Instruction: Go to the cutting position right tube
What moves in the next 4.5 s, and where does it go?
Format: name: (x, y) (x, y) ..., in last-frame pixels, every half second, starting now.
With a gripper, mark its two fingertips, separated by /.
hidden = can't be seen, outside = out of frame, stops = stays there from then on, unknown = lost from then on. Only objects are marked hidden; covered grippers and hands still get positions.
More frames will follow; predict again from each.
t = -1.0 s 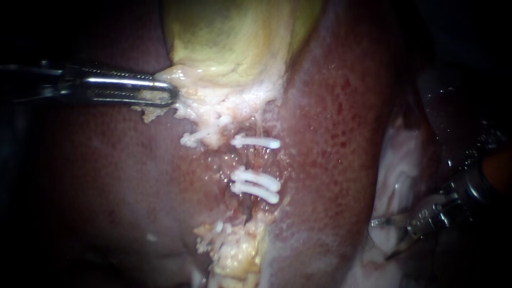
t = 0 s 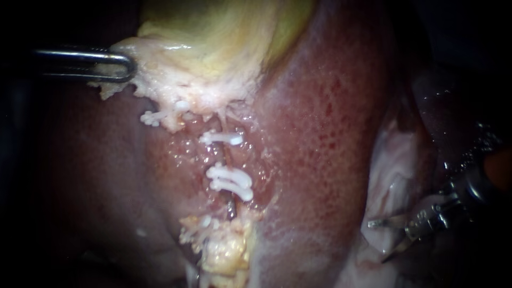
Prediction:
white surgical clip: (222, 138) (222, 138) (222, 138) (222, 138) (222, 139) (222, 140) (218, 143) (220, 142) (216, 147) (212, 150)
white surgical clip: (229, 174) (229, 174) (229, 174) (229, 174) (229, 175) (231, 176) (226, 179) (229, 179) (230, 185) (225, 191)
white surgical clip: (231, 188) (231, 188) (231, 188) (231, 188) (231, 188) (232, 189) (227, 192) (232, 192) (228, 198) (224, 201)
right gripper: (369, 224)/(382, 261) (327, 202)/(332, 239) (285, 179)/(282, 218) (256, 159)/(246, 194) (240, 148)/(227, 179) (236, 160)/(223, 193) (214, 167)/(208, 201) (192, 160)/(192, 195) (180, 152)/(183, 193) (172, 157)/(176, 199)

